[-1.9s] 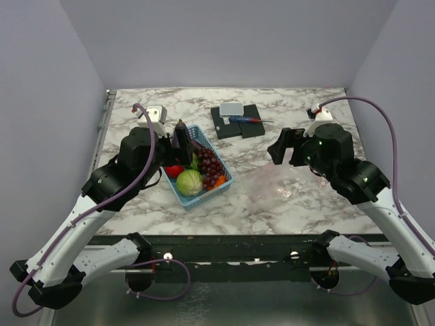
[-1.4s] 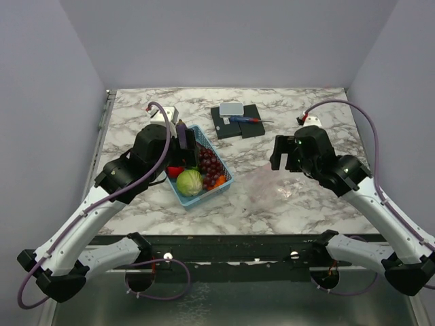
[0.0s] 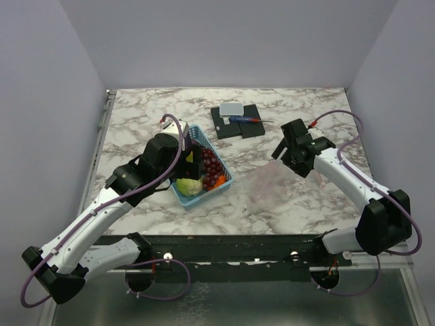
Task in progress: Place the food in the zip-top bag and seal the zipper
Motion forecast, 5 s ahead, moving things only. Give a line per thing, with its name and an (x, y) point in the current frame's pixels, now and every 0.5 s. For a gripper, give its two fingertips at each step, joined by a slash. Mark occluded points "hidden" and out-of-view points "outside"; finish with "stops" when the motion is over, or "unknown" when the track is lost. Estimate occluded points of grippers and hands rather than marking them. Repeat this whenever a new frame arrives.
clear zip-top bag with pink zipper: (282, 185) (282, 185) (279, 179) (275, 165) (260, 162) (257, 168) (255, 173) (251, 174) (246, 174) (242, 174) (238, 172)
robot's left gripper: (177, 160)/(202, 165) (177, 160)/(203, 165) (178, 160)/(203, 165) (182, 151)/(208, 155) (177, 143)/(204, 146) (177, 141)/(203, 143) (191, 146)/(215, 148) (198, 154)/(219, 155) (203, 159)/(216, 159) (208, 158)/(213, 158) (209, 158)/(209, 158)
robot's right gripper: (278, 158)/(296, 171) (283, 169)/(292, 175) (290, 167)/(290, 167) (288, 156)/(288, 156) (266, 153)/(266, 153) (261, 169)/(261, 169) (262, 172)/(262, 172) (257, 172)/(257, 172) (253, 173)/(253, 173) (249, 175)/(249, 175) (249, 177)/(252, 168)

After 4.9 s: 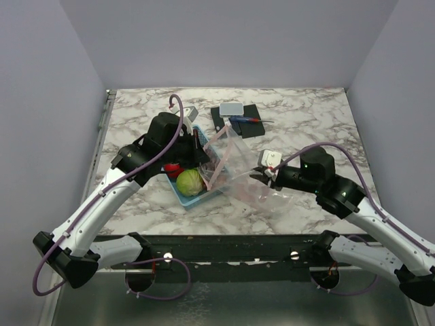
clear zip-top bag with pink zipper: (241, 173) (228, 166) (226, 160) (224, 154) (223, 150) (224, 149) (229, 148) (236, 146) (231, 134) (216, 117) (174, 117)
robot's left gripper: (210, 159)/(210, 159) (206, 156)/(206, 156) (206, 152)/(206, 152) (203, 145)/(203, 145) (202, 142)/(202, 142) (203, 142)/(203, 142) (204, 142)/(204, 142) (206, 140)/(206, 140) (204, 128)/(204, 128) (193, 114)/(193, 114) (159, 111)/(159, 111)
robot's right gripper: (250, 175)/(251, 171) (247, 170)/(254, 155) (242, 147)/(255, 133) (228, 137)/(243, 129) (220, 134)/(238, 126) (227, 134)/(236, 130) (239, 131)/(239, 131) (264, 125)/(264, 125) (266, 119)/(266, 119) (243, 104)/(243, 104) (192, 102)/(192, 102)

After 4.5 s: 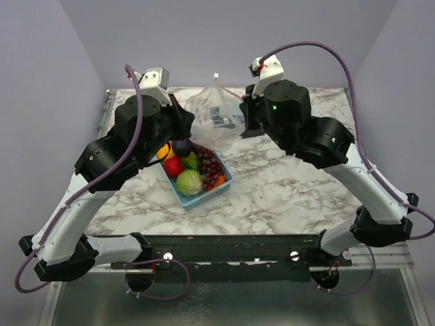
clear zip-top bag with pink zipper: (216, 117) (173, 117) (155, 125) (150, 132) (143, 135) hidden hidden hidden hidden hidden hidden
blue basket of produce: (196, 166) (196, 166) (196, 166) (196, 166) (196, 166) (196, 166) (196, 166) (196, 166) (196, 166) (197, 167) (204, 170)
purple eggplant: (181, 139) (181, 139) (182, 139) (185, 138) (187, 138) (188, 138) (189, 138) (189, 138) (189, 138) (191, 138) (202, 143)
robot's left gripper: (193, 114)/(193, 114) (159, 111)/(159, 111) (144, 128)/(144, 128) (138, 138)/(138, 138) (123, 127)/(123, 127) (107, 129)/(107, 129) (116, 142)/(116, 142) (120, 148)/(120, 148) (127, 151)/(127, 151) (128, 152)/(128, 152) (131, 152)/(131, 152)
robot's right gripper: (242, 104)/(242, 104) (191, 102)/(191, 102) (167, 107)/(172, 105) (174, 122)/(187, 116) (192, 115)/(208, 108) (214, 121)/(229, 116) (212, 140)/(224, 136) (209, 144)/(218, 141) (211, 149)/(217, 147) (214, 148)/(214, 148) (227, 155)/(227, 155)

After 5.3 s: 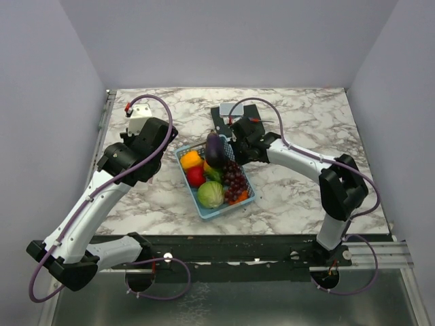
clear zip-top bag with pink zipper: (137, 156) (140, 156) (144, 156) (146, 156) (149, 158) (151, 160) (153, 161) (156, 162) (162, 163) (171, 164) (184, 165)
blue basket of produce: (215, 177) (231, 175) (246, 172) (251, 170) (251, 170) (251, 170) (251, 170) (255, 169) (266, 168) (277, 167) (285, 167)
purple eggplant: (215, 149) (231, 148) (246, 146) (252, 145) (252, 145) (252, 145) (252, 145) (253, 144) (264, 143) (276, 142) (285, 142)
robot's left gripper: (135, 150)/(135, 150) (142, 149)/(142, 149) (146, 151)/(146, 151) (149, 150)/(149, 150) (153, 154)/(153, 154) (156, 157)/(156, 157) (158, 158)/(158, 158) (160, 160)/(160, 160) (166, 161)/(166, 161) (176, 164)/(176, 164) (192, 165)/(192, 165)
robot's right gripper: (239, 160)/(239, 160) (267, 160)/(267, 160) (273, 157)/(278, 156) (268, 142)/(278, 140) (237, 154)/(248, 150) (222, 173)/(232, 168) (221, 177)/(231, 173) (225, 176)/(227, 176) (236, 175)/(237, 174) (251, 172)/(251, 171) (257, 171)/(261, 170)

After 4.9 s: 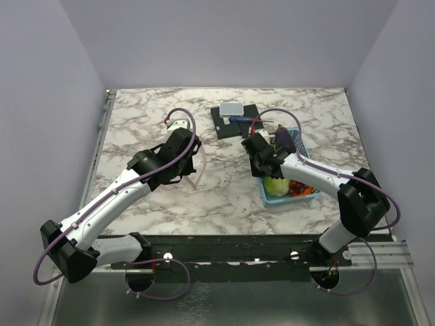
clear zip-top bag with pink zipper: (181, 164) (192, 165) (200, 168) (200, 168) (200, 169) (200, 169) (200, 169) (201, 169) (206, 173) (216, 179) (218, 177)
purple eggplant: (285, 142) (285, 142) (285, 142) (285, 142) (285, 142) (282, 142) (270, 146) (252, 167) (237, 179) (234, 178) (230, 174)
robot's left gripper: (189, 165)/(189, 165) (202, 166)/(202, 166) (211, 170)/(211, 170) (211, 172)/(211, 172) (210, 173)/(210, 173) (209, 172)/(209, 172) (210, 171)/(210, 171) (210, 171)/(210, 171) (217, 175)/(217, 175) (227, 180)/(227, 180) (229, 178)/(229, 178)
robot's right gripper: (258, 170)/(259, 170) (255, 159)/(269, 157) (275, 140)/(297, 140) (276, 142)/(299, 142) (278, 146)/(296, 147) (278, 145)/(294, 146) (269, 152)/(282, 151) (253, 174)/(263, 170) (239, 184)/(248, 180) (234, 180)/(245, 179) (229, 174)/(241, 173)

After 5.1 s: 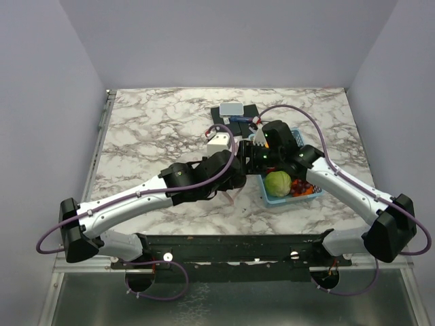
clear zip-top bag with pink zipper: (219, 177) (219, 166) (219, 166) (217, 165) (221, 162) (218, 165) (220, 159) (215, 173) (212, 173) (216, 172) (219, 161)
purple eggplant: (229, 173) (226, 170) hidden (211, 171) (216, 173) (215, 178) (217, 172) (204, 187) (203, 191) (211, 188) (213, 176)
robot's left gripper: (229, 177)/(229, 177) (226, 170)/(226, 170) (224, 168)/(224, 168) (218, 155)/(218, 155) (215, 156)/(215, 156) (214, 158)/(214, 158) (211, 158)/(211, 158) (198, 151)/(198, 151) (204, 165)/(204, 165) (206, 169)/(206, 169) (210, 148)/(210, 148)
robot's right gripper: (228, 173)/(239, 173) (227, 166)/(241, 167) (229, 164)/(244, 164) (238, 157)/(252, 155) (246, 152)/(261, 149) (239, 154)/(250, 152) (238, 149)/(238, 149) (238, 143)/(238, 143) (233, 158)/(233, 158) (236, 166)/(236, 166) (240, 136)/(240, 136)

